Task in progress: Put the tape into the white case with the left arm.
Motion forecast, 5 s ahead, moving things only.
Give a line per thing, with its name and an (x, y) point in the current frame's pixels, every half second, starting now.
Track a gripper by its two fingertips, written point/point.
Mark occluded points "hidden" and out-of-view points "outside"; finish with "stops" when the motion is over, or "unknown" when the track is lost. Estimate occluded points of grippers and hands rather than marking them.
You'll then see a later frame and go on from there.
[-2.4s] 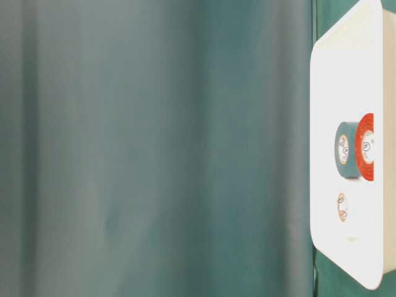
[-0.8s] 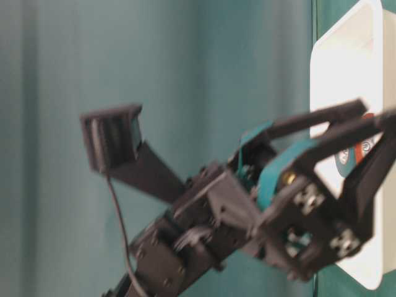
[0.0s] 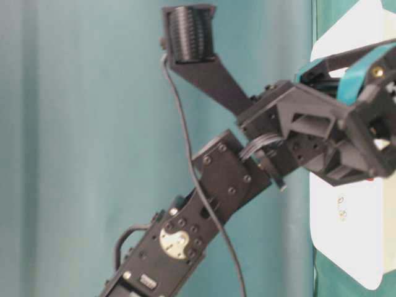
blue tape roll: hidden hidden hidden hidden hidden (371, 50) (351, 70) (338, 84) (351, 80) (365, 75) (373, 68)
robot's left gripper: outside outside outside outside outside (362, 43)/(377, 40) (340, 67)/(352, 66) (334, 76)/(344, 74) (331, 74)/(341, 72) (319, 71)/(354, 64) (307, 82)/(341, 79)

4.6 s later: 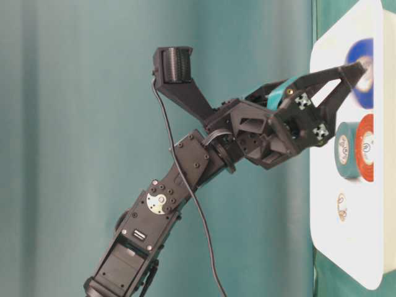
blue tape roll: (368, 74) (373, 68) stops
robot's left gripper: (319, 71)/(354, 64) (294, 93)/(327, 92) (270, 170)/(298, 186) (261, 257)/(289, 295) outside outside outside outside outside outside outside

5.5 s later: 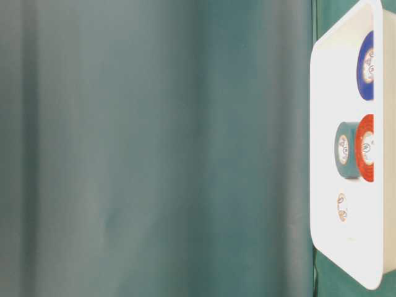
black tape roll: hidden hidden hidden (352, 255) (341, 223) (340, 217) (359, 216) (370, 217) stops
robot's left gripper: outside outside outside (322, 246)/(328, 249) (314, 216)/(320, 216) (320, 217)/(326, 217) (312, 215)/(331, 214) (313, 218)/(337, 217) (311, 255)/(336, 269) outside outside

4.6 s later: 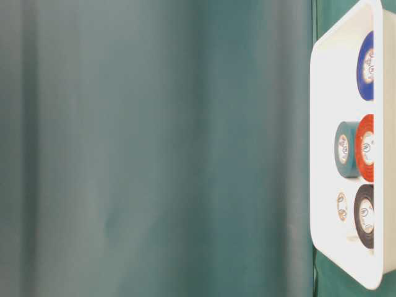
robot's left gripper: outside outside outside outside outside outside outside outside outside outside (349, 153)/(364, 160)

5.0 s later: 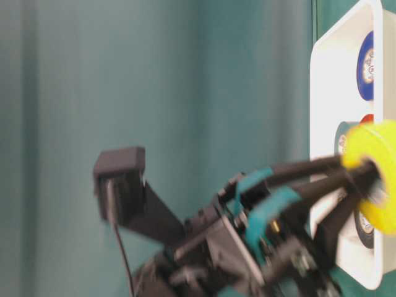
yellow tape roll: (381, 176) (330, 113) (318, 103) (325, 94) (347, 88) stops
robot's left gripper: (350, 154)/(366, 161) (307, 107)/(316, 106) (294, 98)/(302, 95) (293, 104)/(311, 97) (280, 118)/(310, 109) (249, 150)/(272, 150) (257, 179)/(277, 197) (283, 219)/(315, 263) (283, 268)/outside (277, 277)/outside outside

